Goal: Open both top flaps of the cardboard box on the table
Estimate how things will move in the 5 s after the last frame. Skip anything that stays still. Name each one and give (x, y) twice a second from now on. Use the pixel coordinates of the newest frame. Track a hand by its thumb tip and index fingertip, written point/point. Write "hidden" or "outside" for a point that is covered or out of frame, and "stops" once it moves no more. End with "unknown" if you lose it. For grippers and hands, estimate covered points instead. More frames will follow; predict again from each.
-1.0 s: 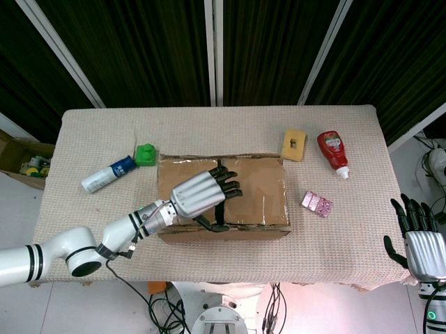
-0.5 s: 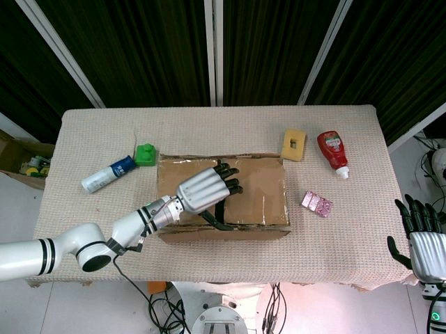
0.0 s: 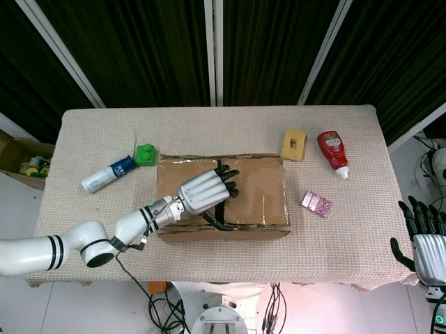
cardboard box: (223, 198) (223, 198) (215, 199) stops
left robot hand: (233, 229)/(236, 194) (224, 223)/(224, 189) (216, 224)/(215, 190) (201, 215)/(195, 178) (173, 204)/(160, 172) (145, 194)/(126, 173) (109, 191)/(87, 168) (63, 199)/(43, 152) (51, 216)/(32, 171) (49, 214)/(31, 171) (46, 214)/(29, 172)
right robot hand: (393, 238)/(399, 202) (392, 239)/(399, 203) (392, 239)/(399, 203) (392, 238)/(399, 202) (386, 238)/(392, 201) (381, 239)/(385, 202) (360, 231)/(356, 198) (309, 212)/(286, 184) (247, 198)/(219, 174) (213, 202)/(199, 191) (222, 199)/(211, 188)

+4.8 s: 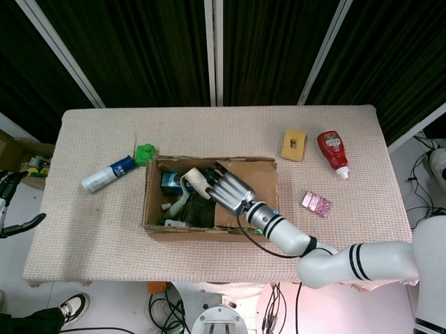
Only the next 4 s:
cardboard box: (212, 199) (216, 199) (223, 197) (228, 196) stops
left robot hand: (45, 214)/(29, 172) (47, 214)/(31, 172) (58, 213)/(43, 171) (69, 211)/(54, 169) (77, 211)/(62, 169) (82, 212)/(67, 170) (81, 214)/(66, 171) (73, 221)/(58, 176) (67, 230)/(50, 183)
right robot hand: (217, 200)/(207, 191) (228, 198)/(217, 183) (253, 193)/(244, 181) (275, 186)/(265, 181) (293, 181)/(279, 176) (314, 179)/(295, 169) (343, 182)/(324, 164) (395, 211)/(387, 175) (436, 237)/(445, 202)

